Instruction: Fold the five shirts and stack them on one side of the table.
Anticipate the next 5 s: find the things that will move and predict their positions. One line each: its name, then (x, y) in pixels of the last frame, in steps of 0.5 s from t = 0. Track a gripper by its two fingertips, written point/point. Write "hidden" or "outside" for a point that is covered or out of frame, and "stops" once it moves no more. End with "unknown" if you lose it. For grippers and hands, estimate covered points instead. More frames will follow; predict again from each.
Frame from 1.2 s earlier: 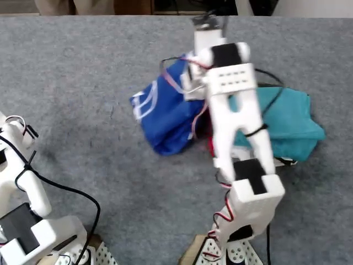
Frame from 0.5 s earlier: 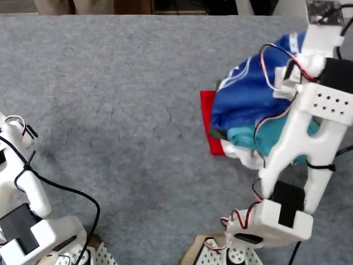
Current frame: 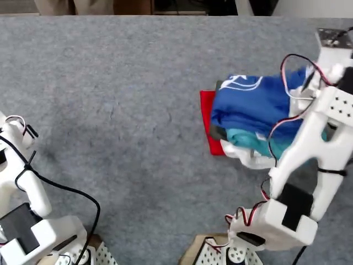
blue shirt with white print: (266, 105) (269, 110) stops
left gripper: (23, 141)/(18, 145) (34, 138)/(29, 141) (60, 119)/(54, 121) (100, 143)/(94, 142) (103, 156)/(97, 155) (102, 179)/(96, 178) (102, 184)/(95, 183) stops
right gripper: (304, 90)/(314, 94) (312, 96)/(329, 104) (293, 105)/(304, 108) (252, 146)/(260, 146) (225, 164)/(232, 162) (220, 180)/(228, 178) (220, 184)/(227, 182) stops

